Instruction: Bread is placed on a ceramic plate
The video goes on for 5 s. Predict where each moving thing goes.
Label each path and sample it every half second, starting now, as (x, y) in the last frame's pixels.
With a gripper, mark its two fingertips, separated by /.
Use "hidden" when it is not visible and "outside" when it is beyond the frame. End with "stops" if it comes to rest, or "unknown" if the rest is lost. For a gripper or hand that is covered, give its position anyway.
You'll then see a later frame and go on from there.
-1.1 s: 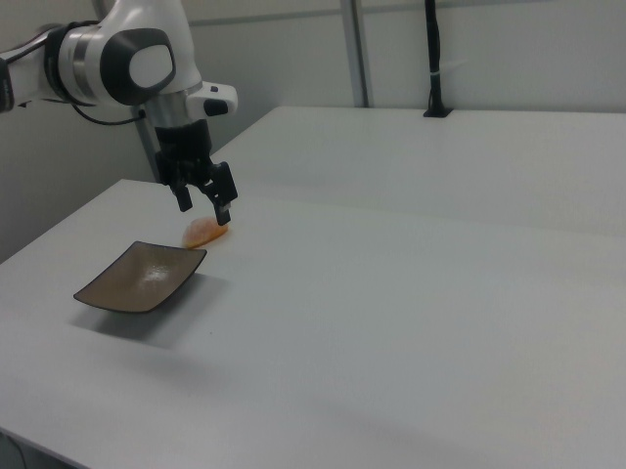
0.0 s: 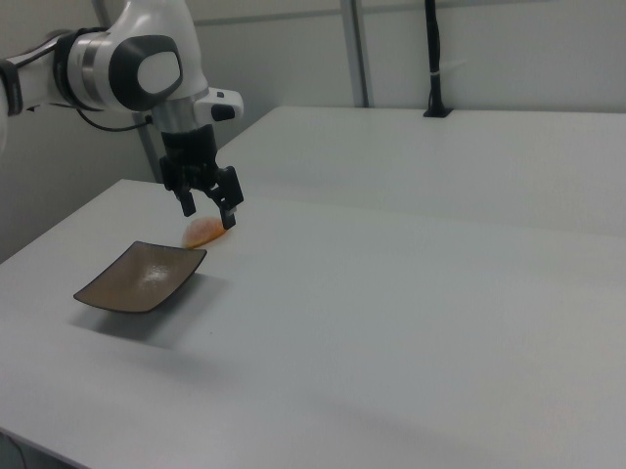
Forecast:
gripper: (230, 228)/(194, 216) (230, 234)/(193, 223) (232, 230)/(200, 216) (237, 211)/(212, 194) (220, 209)/(202, 185) (215, 207)/(198, 184) (212, 214)/(194, 193) (211, 224)/(191, 204) (212, 233)/(191, 215) (208, 231)/(198, 223) (209, 225)/(205, 222)

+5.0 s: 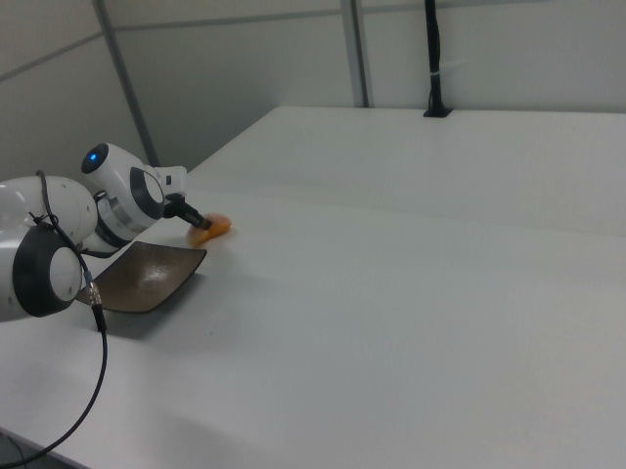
bread roll: (208, 229) (194, 208) (179, 199) (159, 236) (147, 264) (146, 273) (146, 279) stops
gripper: (209, 226)/(204, 223) (206, 195)/(202, 192) (176, 193)/(172, 189) (153, 234)/(149, 231) (148, 260)/(140, 256) (152, 264)/(127, 250) (168, 265)/(144, 255) (167, 260)/(132, 261) (210, 238)/(173, 232) (232, 231)/(195, 220) (239, 228)/(200, 218)

